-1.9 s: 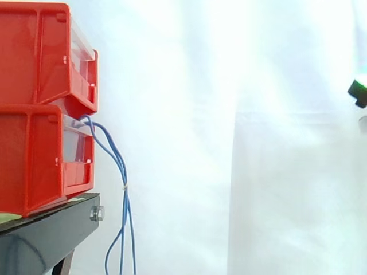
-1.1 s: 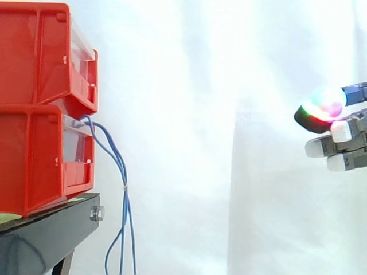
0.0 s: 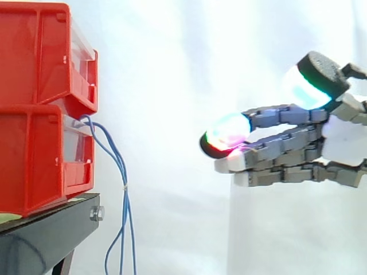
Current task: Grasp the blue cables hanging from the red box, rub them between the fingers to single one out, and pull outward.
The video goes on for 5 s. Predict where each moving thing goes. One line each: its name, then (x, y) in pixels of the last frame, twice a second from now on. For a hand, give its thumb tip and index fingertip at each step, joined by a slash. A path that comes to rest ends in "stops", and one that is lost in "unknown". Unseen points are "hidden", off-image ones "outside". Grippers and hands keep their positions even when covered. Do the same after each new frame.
blue cable: (126, 184) (126, 184) (126, 184) (126, 184) (126, 184) (125, 184) (125, 184) (127, 184) (130, 183) (135, 183) (140, 183)
blue cable: (125, 186) (125, 186) (125, 186) (125, 186) (125, 186) (125, 186) (124, 186) (126, 186) (130, 185) (135, 184) (139, 183)
blue cable: (124, 183) (124, 183) (124, 183) (124, 183) (124, 183) (124, 183) (124, 183) (126, 182) (129, 181) (134, 180) (138, 178)
five-fingered robot hand: (291, 86)/(216, 135) (246, 109)/(177, 154) (241, 102)/(173, 131) (217, 132)/(151, 156) (197, 168)/(132, 188) (167, 198)/(105, 216) (155, 216)/(97, 236) (148, 224)/(92, 245) (144, 219)/(99, 236) (142, 198)/(104, 215) (144, 181)/(106, 200)

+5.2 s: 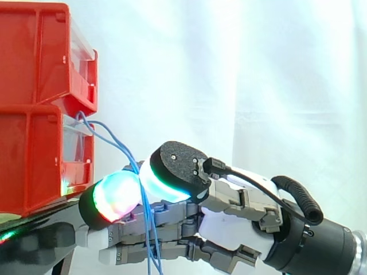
blue cable: (140, 183) (138, 183) (136, 184) (134, 184) (135, 184) (137, 183) (137, 182) (137, 181) (141, 181) (149, 179) (162, 174)
blue cable: (140, 183) (138, 184) (135, 185) (134, 185) (134, 186) (137, 185) (136, 184) (135, 184) (138, 184) (148, 181) (161, 176)
blue cable: (139, 178) (136, 180) (134, 183) (132, 184) (133, 183) (136, 183) (136, 182) (133, 183) (136, 183) (146, 180) (158, 174)
five-fingered robot hand: (144, 178)/(107, 198) (142, 185)/(106, 206) (139, 191)/(105, 213) (137, 190)/(104, 213) (137, 184)/(104, 207) (140, 181)/(109, 203) (140, 172)/(110, 196) (138, 173)/(110, 196) (140, 177)/(116, 198) (152, 176)/(129, 195) (169, 175)/(142, 188)

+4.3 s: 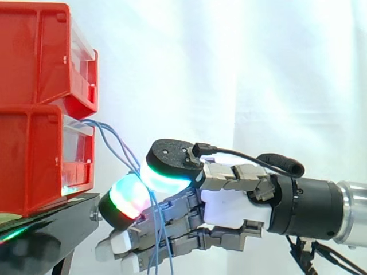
blue cable: (144, 181) (157, 176) (169, 171) (182, 166) (182, 165) (182, 165) (182, 164) (182, 164) (183, 163) (177, 170) (162, 180)
blue cable: (143, 183) (156, 178) (169, 172) (182, 167) (181, 166) (181, 165) (178, 165) (164, 171) (150, 176) (118, 186) (119, 189)
blue cable: (141, 183) (153, 177) (166, 171) (178, 164) (157, 174) (135, 184) (117, 191) (113, 190) (108, 190) stops
five-fingered robot hand: (145, 176)/(124, 198) (162, 176)/(137, 191) (179, 175)/(149, 184) (197, 175)/(162, 177) (193, 165)/(166, 179) (190, 155)/(169, 180) (186, 145)/(171, 180) (184, 135)/(168, 174) (181, 125)/(165, 167) (181, 141)/(160, 178) (180, 178)/(162, 213)

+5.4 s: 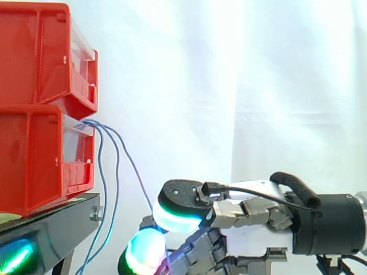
blue cable: (142, 186) (142, 186) (147, 180) (151, 180) (155, 180) (175, 171) (199, 162) (208, 163) (219, 158) (223, 151) (227, 152)
five-fingered robot hand: (159, 217)/(143, 254) (155, 225)/(138, 251) (152, 185)/(140, 222) (159, 185)/(146, 221) (165, 186)/(151, 221) (179, 172)/(165, 200) (196, 155)/(184, 175) (211, 161)/(201, 181) (227, 157)/(218, 179) (229, 148)/(223, 173) (225, 145)/(225, 172)

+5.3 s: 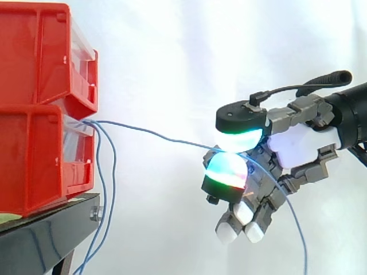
blue cable: (229, 152) (228, 152) (226, 151) (219, 152) (208, 153) (197, 154) (209, 147) (202, 140) stops
five-fingered robot hand: (222, 144)/(225, 171) (225, 145)/(225, 171) (227, 146)/(225, 171) (224, 148)/(220, 172) (218, 151)/(210, 174) (212, 154)/(201, 176) (212, 140)/(197, 162) (211, 133)/(197, 160) (211, 127)/(197, 160) (204, 132)/(197, 159) (205, 136)/(197, 159)

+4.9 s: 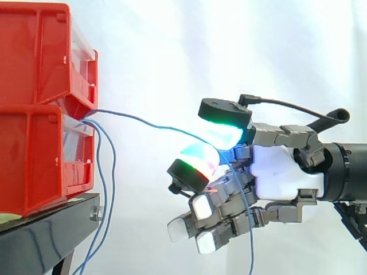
blue cable: (202, 140) (201, 139) (202, 140) (206, 145) (207, 147) (208, 148) (204, 164) (196, 188) (193, 198) stops
five-fingered robot hand: (204, 136)/(197, 159) (207, 135)/(196, 159) (209, 135)/(197, 161) (209, 141)/(198, 162) (210, 143)/(200, 164) (211, 144)/(202, 166) (219, 165)/(211, 188) (232, 200)/(225, 225) (237, 214)/(231, 239) stops

